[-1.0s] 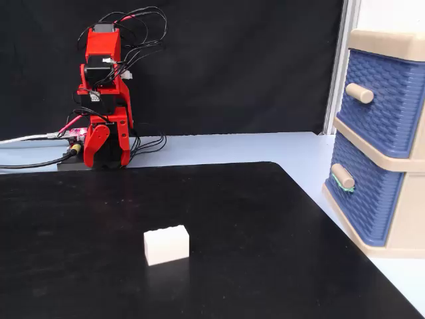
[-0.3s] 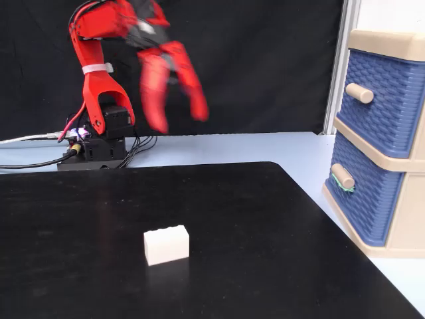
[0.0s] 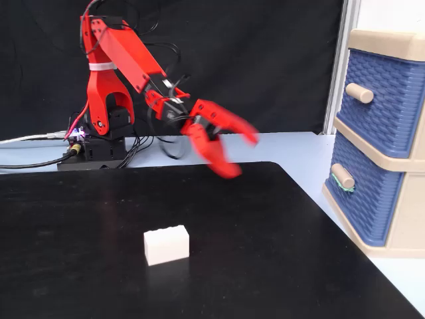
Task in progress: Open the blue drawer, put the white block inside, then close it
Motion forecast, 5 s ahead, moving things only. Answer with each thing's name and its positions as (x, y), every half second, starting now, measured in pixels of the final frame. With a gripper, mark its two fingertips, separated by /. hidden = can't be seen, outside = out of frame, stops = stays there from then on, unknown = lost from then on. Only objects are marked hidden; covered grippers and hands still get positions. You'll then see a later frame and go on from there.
white block: (167, 245) (167, 245) (167, 245) (167, 245) (167, 245) (167, 245) (167, 245) (165, 242) (174, 176) hidden hidden
blue drawer with green-tied handle: (406, 185) (406, 185) (406, 185) (366, 183) (325, 181) stops
red robot gripper: (256, 142)/(239, 173) (319, 154)/(313, 192) (350, 160)/(344, 194) (304, 163)/(298, 190) (258, 165)/(253, 187) (198, 127)/(161, 142) (172, 223)/(155, 207) (170, 250)/(160, 234) (179, 187)/(170, 173) (232, 132)/(216, 132) (296, 85)/(272, 101)

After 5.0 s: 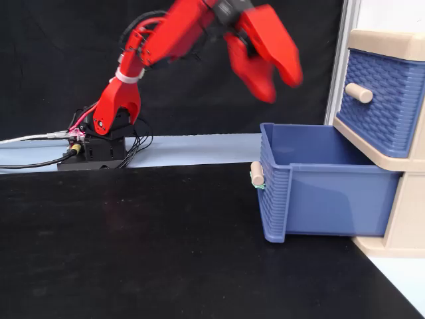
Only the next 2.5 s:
blue drawer with green-tied handle: (325, 181) (325, 181) (344, 183) (368, 184) (392, 185) (406, 185)
red robot gripper: (296, 85)/(272, 101) (249, 149)/(206, 148) (276, 167)/(232, 169) (229, 165)/(185, 167) (182, 162)/(137, 166) (153, 161)/(109, 165)

